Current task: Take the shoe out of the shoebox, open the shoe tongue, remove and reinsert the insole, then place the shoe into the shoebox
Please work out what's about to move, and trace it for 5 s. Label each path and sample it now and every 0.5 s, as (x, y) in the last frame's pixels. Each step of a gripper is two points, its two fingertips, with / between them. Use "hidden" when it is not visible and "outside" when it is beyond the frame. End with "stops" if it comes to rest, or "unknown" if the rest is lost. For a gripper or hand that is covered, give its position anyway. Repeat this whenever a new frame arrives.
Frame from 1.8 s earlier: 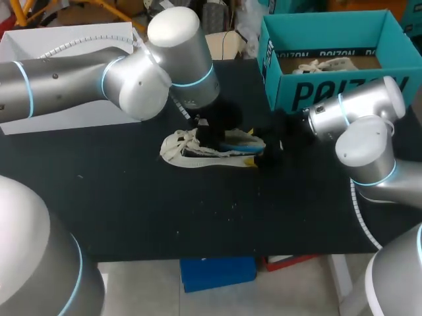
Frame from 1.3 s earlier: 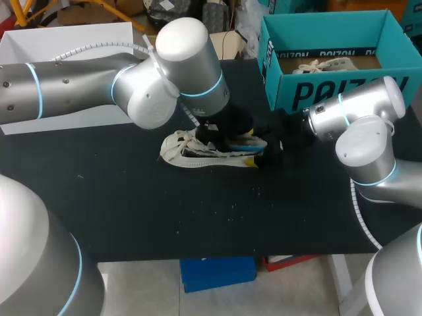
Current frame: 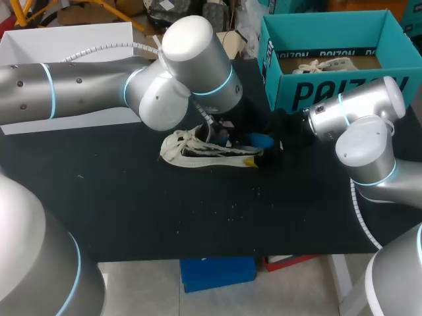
blue and white insole: (229, 143) (251, 124) (268, 108) (267, 99) (266, 91) (285, 78) (293, 64) (293, 63) (291, 62) stops
robot's left gripper: (252, 142)/(252, 144) (272, 130)/(271, 133) (288, 101)/(287, 104) (282, 92)/(281, 95) (278, 70)/(278, 72) (295, 50)/(295, 52) (300, 28)/(300, 29) (298, 25)/(298, 26) stops
robot's right gripper: (243, 162)/(244, 142) (243, 162)/(244, 142) (243, 162)/(244, 142) (243, 162)/(244, 142) (243, 162)/(244, 142) (243, 162)/(244, 142) (243, 162)/(244, 142) (243, 162)/(244, 142) (251, 164)/(249, 140) (261, 157)/(259, 132) (260, 152)/(257, 127)

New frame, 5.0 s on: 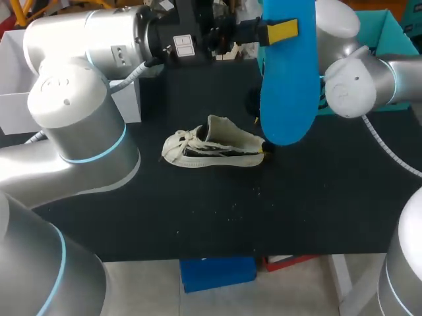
robot's right gripper: (260, 152)/(257, 127) (254, 152)/(251, 128) (247, 155)/(245, 131) (245, 155)/(244, 130) (248, 159)/(250, 134) (254, 157)/(254, 133) (254, 163)/(255, 140) (259, 161)/(257, 138) (257, 141)/(252, 117) (238, 139)/(231, 116) (230, 142)/(224, 120)

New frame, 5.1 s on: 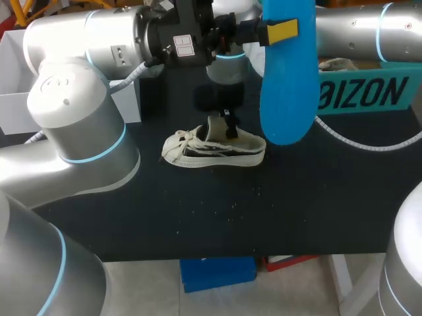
black and white canvas shoe: (214, 145) (214, 145) (214, 145) (227, 115) (232, 112) (233, 118) (233, 126) (232, 133) stops
robot's right gripper: (229, 142)/(223, 122) (226, 140)/(225, 136) (225, 138)/(225, 138) (237, 113)/(237, 113) (251, 102)/(252, 101) (245, 121)/(245, 121) (248, 128)/(249, 128) (239, 138)/(245, 137) (226, 108)/(256, 109) (239, 93)/(269, 101) (245, 84)/(270, 100)

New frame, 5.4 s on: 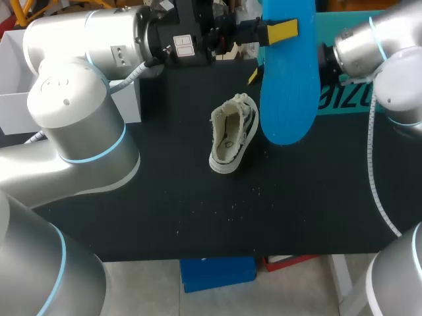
blue and white insole: (289, 61) (289, 61) (288, 60) (276, 76) (260, 97) (259, 123) (251, 145) (245, 151) (238, 157) (238, 159) (228, 159)
robot's left gripper: (296, 24)/(296, 26) (296, 24)/(296, 26) (297, 25)/(296, 27) (285, 71)/(285, 74) (274, 78)/(274, 81) (274, 113)/(273, 117) (260, 145)/(259, 148) (262, 143)/(261, 147) (252, 170)/(251, 173) (242, 177)/(241, 179) (237, 190)/(237, 191)
robot's right gripper: (249, 84)/(267, 107) (256, 80)/(263, 106) (259, 83)/(260, 110) stops

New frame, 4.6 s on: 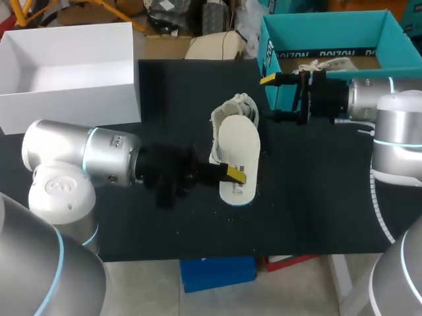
blue and white insole: (239, 159) (225, 159) (218, 138) (223, 124) (226, 119) stops
robot's left gripper: (243, 180)/(243, 182) (232, 189)/(232, 191) (222, 162)/(222, 163) (227, 142)/(227, 144) (229, 141)/(229, 142) (228, 141)/(228, 142) (228, 141)/(228, 142) (229, 141)/(228, 142) (225, 138)/(224, 143) (216, 127)/(202, 144) (226, 121)/(199, 134)
robot's right gripper: (260, 84)/(260, 111) (260, 84)/(260, 111) (260, 84)/(261, 111) (260, 84)/(260, 111) (256, 87)/(258, 113) (241, 103)/(243, 117) (230, 108)/(231, 116) (229, 107)/(230, 113) stops

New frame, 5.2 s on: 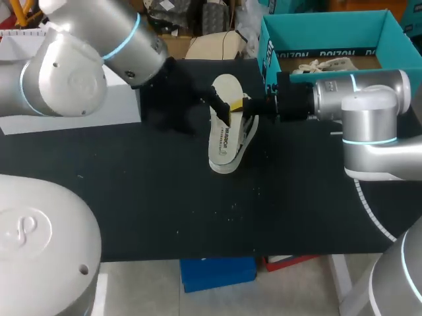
robot's left gripper: (229, 124)/(198, 133) (239, 126)/(203, 128) (246, 120)/(210, 120) (241, 97)/(206, 98) (237, 73)/(204, 73) (246, 58)/(214, 58) (252, 79)/(218, 80) (246, 117)/(210, 118) (240, 135)/(203, 140) (224, 129)/(191, 140) (215, 126)/(192, 145)

